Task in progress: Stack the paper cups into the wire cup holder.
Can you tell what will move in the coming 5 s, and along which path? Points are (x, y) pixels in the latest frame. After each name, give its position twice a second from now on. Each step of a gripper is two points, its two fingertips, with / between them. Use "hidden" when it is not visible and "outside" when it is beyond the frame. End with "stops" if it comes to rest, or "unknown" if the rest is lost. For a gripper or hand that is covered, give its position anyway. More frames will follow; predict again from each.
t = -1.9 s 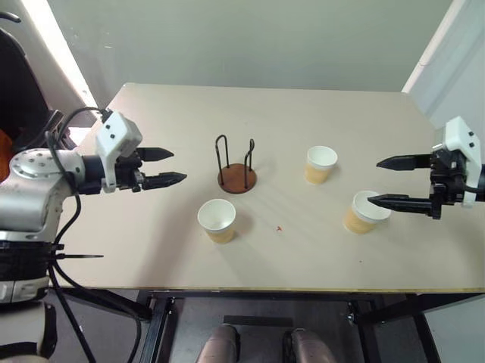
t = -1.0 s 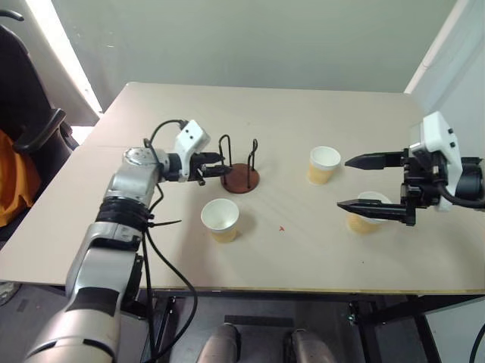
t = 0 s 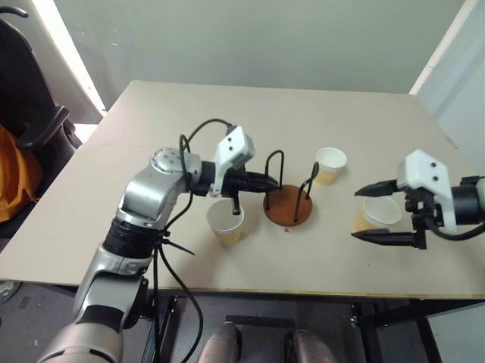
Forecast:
wire cup holder with wooden base: (289, 192) (295, 213) (294, 219) (294, 225) (294, 225) (293, 225) (290, 226) stops
yellow and white paper cup: (376, 216) (376, 216) (376, 216) (376, 216) (376, 216) (361, 209) (336, 197) (311, 185) (302, 196) (293, 211) (287, 219)
left gripper: (278, 183)/(280, 187) (286, 204)/(288, 208) (277, 202)/(281, 220) (267, 199)/(274, 232) (257, 142)/(265, 183) (255, 142)/(262, 184) (246, 149)/(252, 191) (237, 157)/(241, 198) (235, 153)/(241, 194) (235, 146)/(246, 184) (232, 144)/(246, 178)
right gripper: (354, 194)/(351, 234) (355, 204)/(352, 244) (366, 203)/(363, 241) (377, 201)/(374, 238) (373, 203)/(371, 238) (358, 205)/(357, 232) (339, 198)/(337, 218) (320, 191)/(318, 203) (317, 185)/(320, 200) (319, 167)/(327, 191) (321, 160)/(331, 189)

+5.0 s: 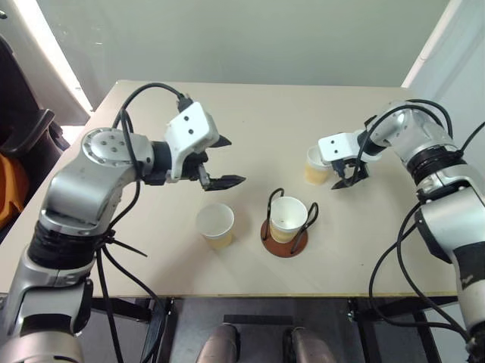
wire cup holder with wooden base: (287, 227) (287, 227) (284, 227) (283, 227) (283, 227) (287, 227) (288, 227) (288, 227) (288, 227) (296, 228) (300, 231)
yellow and white paper cup: (287, 219) (287, 219) (284, 220) (283, 220) (283, 220) (287, 221) (288, 222) (288, 222) (288, 222) (296, 222) (302, 225)
yellow and white paper cup: (321, 165) (322, 167) (308, 159) (300, 179) (287, 206) (288, 215) (289, 216) (289, 216) (289, 216) (298, 216) (304, 219)
yellow and white paper cup: (216, 225) (216, 225) (212, 228) (211, 226) (211, 225) (216, 224) (214, 224) (214, 225) (207, 223) (272, 149) (311, 175)
left gripper: (232, 144)/(246, 178) (229, 144)/(244, 180) (237, 155)/(244, 194) (228, 179)/(227, 223) (222, 184)/(220, 228) (213, 179)/(206, 218) (219, 187)/(209, 219) (230, 197)/(218, 221) (219, 206)/(217, 212) (283, 119)/(283, 127) (327, 148)/(325, 157)
right gripper: (321, 160)/(331, 189) (324, 168)/(327, 180) (328, 163)/(323, 175) (318, 183)/(316, 195) (301, 191)/(314, 206) (307, 175)/(322, 210) (308, 179)/(321, 229) (320, 181)/(327, 234) (327, 181)/(333, 234) (366, 166)/(365, 216) (359, 176)/(357, 228)

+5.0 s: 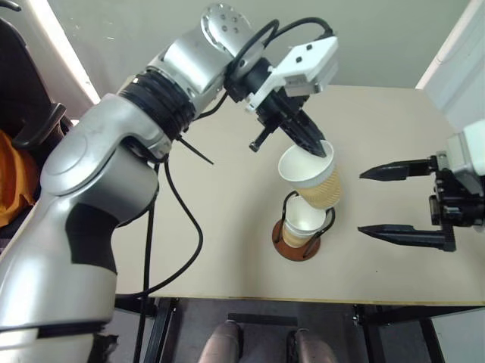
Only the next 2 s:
wire cup holder with wooden base: (300, 231) (303, 231) (301, 228) (299, 226) (291, 225)
yellow and white paper cup: (302, 225) (305, 226) (302, 224) (302, 222) (293, 220)
yellow and white paper cup: (304, 219) (307, 220) (302, 217) (304, 216) (295, 215)
yellow and white paper cup: (311, 175) (302, 193) (299, 199) (308, 208) (297, 209)
left gripper: (327, 148)/(325, 157) (318, 172)/(314, 178) (315, 181)/(312, 188) (324, 178)/(305, 197) (242, 150)/(235, 174)
right gripper: (359, 176)/(357, 228) (419, 199)/(407, 248) (414, 206)/(399, 256) (409, 203)/(394, 253) (374, 178)/(368, 217)

